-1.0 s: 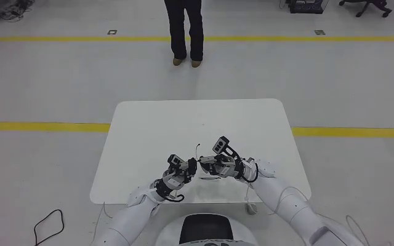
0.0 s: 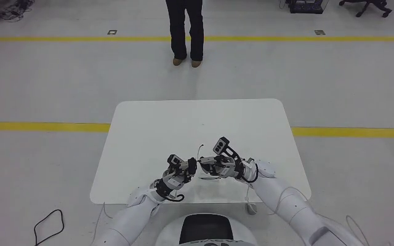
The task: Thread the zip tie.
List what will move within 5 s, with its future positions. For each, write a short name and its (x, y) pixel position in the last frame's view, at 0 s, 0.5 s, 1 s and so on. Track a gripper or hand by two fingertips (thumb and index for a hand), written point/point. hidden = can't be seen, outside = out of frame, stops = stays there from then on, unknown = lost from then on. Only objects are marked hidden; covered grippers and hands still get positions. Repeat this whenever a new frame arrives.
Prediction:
black zip tie: (198, 157) (199, 159) (199, 159) (199, 160) (199, 160) (199, 161) (201, 161) (202, 161) (203, 162) stops

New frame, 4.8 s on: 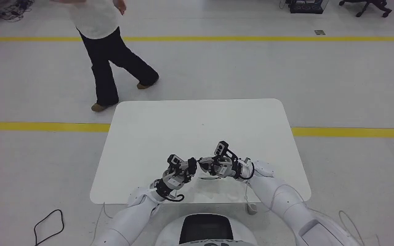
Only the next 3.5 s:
robot's right gripper: (198, 160)/(198, 161) (198, 160)/(198, 161) (199, 160)/(198, 160) (205, 153)/(201, 161) (230, 137)/(212, 160) (234, 135)/(215, 155) stops

